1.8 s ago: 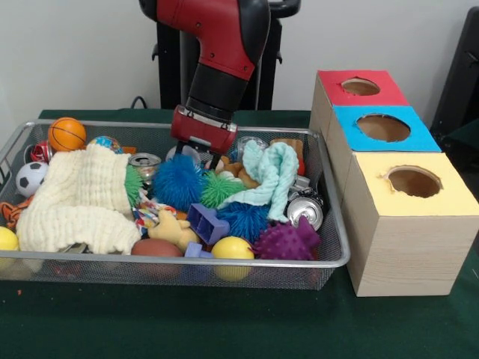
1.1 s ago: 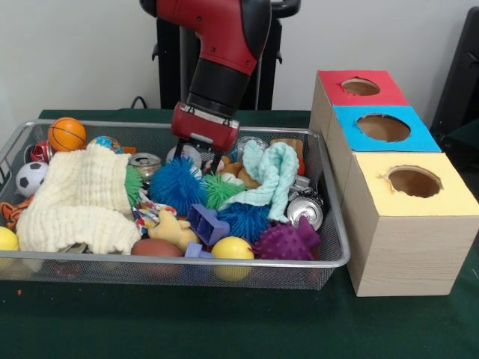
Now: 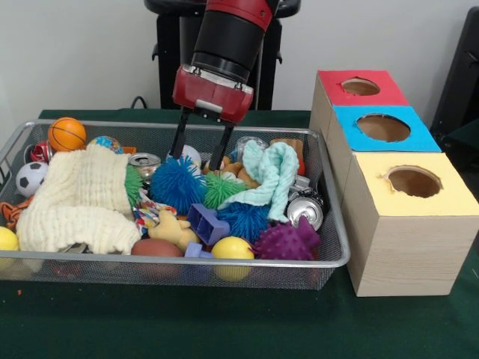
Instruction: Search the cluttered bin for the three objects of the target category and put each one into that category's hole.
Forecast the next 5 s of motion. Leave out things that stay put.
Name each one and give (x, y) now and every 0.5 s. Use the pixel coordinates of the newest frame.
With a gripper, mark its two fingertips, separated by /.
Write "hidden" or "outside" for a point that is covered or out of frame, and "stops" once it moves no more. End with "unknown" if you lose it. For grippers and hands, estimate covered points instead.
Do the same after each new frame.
gripper: (203, 165)/(174, 156) (198, 198)/(167, 191) (190, 220)/(160, 214) (192, 220)/(163, 214) (186, 218)/(157, 212) (169, 212)/(142, 205) (167, 204)/(141, 197) (174, 204)/(149, 199) (188, 205)/(161, 199) (185, 195)/(157, 188) (171, 201)/(144, 194)

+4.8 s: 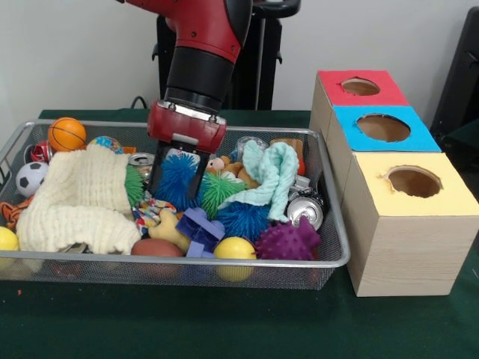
crumpled multicolored paper: (153, 213) (151, 216) (150, 218) (151, 214) (187, 187) (207, 150) (242, 126) (314, 113) (381, 111) (423, 122) (431, 147)
purple toy block: (201, 228) (201, 228) (200, 229) (203, 228) (208, 227) stops
gripper: (181, 195)/(153, 189) (163, 209)/(137, 203) (153, 214)/(144, 212) (156, 217)/(156, 217) (194, 168)/(194, 168) (224, 119)/(224, 119) (248, 104)/(248, 104) (326, 93)/(326, 93) (397, 87)/(397, 87) (442, 102)/(442, 102) (453, 126)/(453, 126)

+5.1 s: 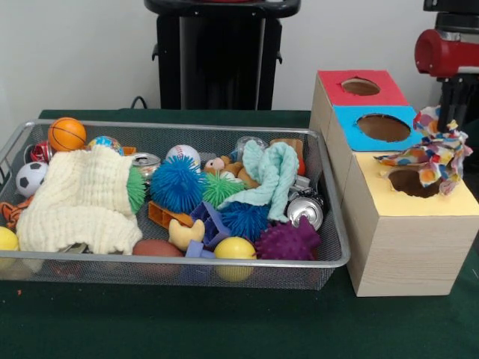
crumpled multicolored paper: (431, 152) (406, 164) (403, 169) (406, 174) (407, 182) (411, 184) (400, 186) (403, 182) stops
gripper: (448, 131)/(448, 131) (414, 152)/(414, 152) (402, 168)/(402, 168) (407, 184)/(407, 184) (405, 213)/(405, 213) (414, 221)/(414, 221) (392, 219)/(392, 219) (388, 201)/(388, 201) (394, 191)/(391, 190) (397, 190)/(390, 189) (403, 177)/(396, 176)

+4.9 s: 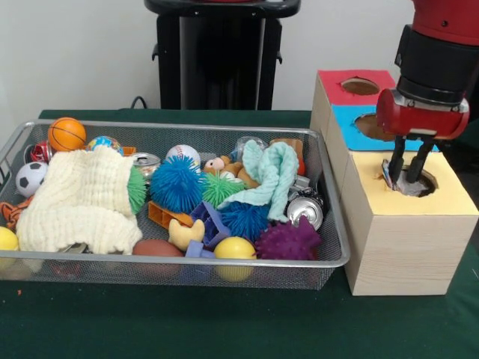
gripper: (402, 182)/(394, 181) (396, 162)/(386, 160) (372, 160)/(347, 154) (343, 156)/(316, 146) (311, 142)/(284, 130) (265, 139)/(234, 122) (204, 134)/(172, 116) (154, 127)/(125, 109) (119, 133)/(91, 116) (99, 165)/(72, 151) (122, 195)/(96, 185)

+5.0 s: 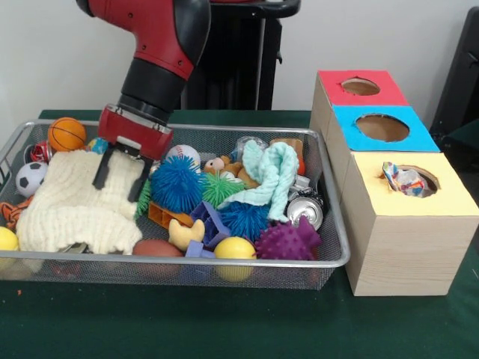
gripper: (122, 195)/(96, 185) (133, 200)/(107, 189) (114, 185)/(114, 185) (130, 144)/(129, 144) (121, 133)/(90, 118) (72, 133)/(44, 118) (99, 173)/(74, 164) (113, 185)/(90, 176) (93, 181)/(93, 181) (104, 177)/(104, 177) (144, 140)/(144, 140)

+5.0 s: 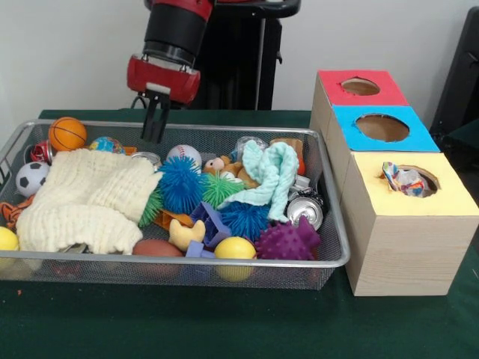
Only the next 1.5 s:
gripper: (144, 140)/(144, 140) (146, 114)/(140, 112) (150, 118)/(121, 110) (122, 160)/(95, 154)

